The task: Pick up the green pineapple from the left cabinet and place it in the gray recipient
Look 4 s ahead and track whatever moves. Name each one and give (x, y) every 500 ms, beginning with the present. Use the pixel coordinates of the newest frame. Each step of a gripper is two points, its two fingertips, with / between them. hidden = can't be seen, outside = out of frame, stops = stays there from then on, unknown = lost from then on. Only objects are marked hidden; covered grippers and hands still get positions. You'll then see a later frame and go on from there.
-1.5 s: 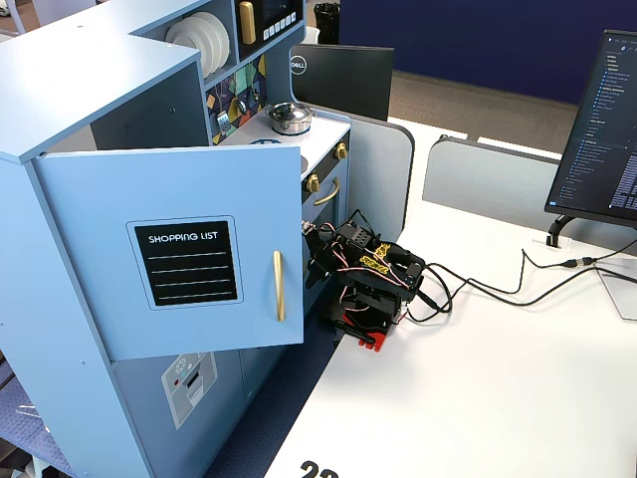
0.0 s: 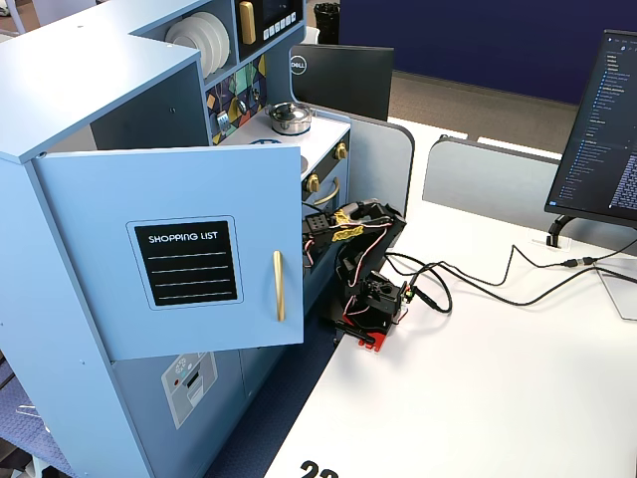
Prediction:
green toy pineapple: hidden hidden hidden hidden hidden (257, 131) (228, 138) hidden hidden
black robot gripper: (257, 278)/(261, 260) (237, 276)/(244, 254) (219, 274)/(227, 257) (221, 244)/(228, 233) (244, 174)/(256, 164) (244, 138)/(257, 129) (231, 158)/(244, 146) (269, 215)/(278, 203) (302, 276)/(305, 273)

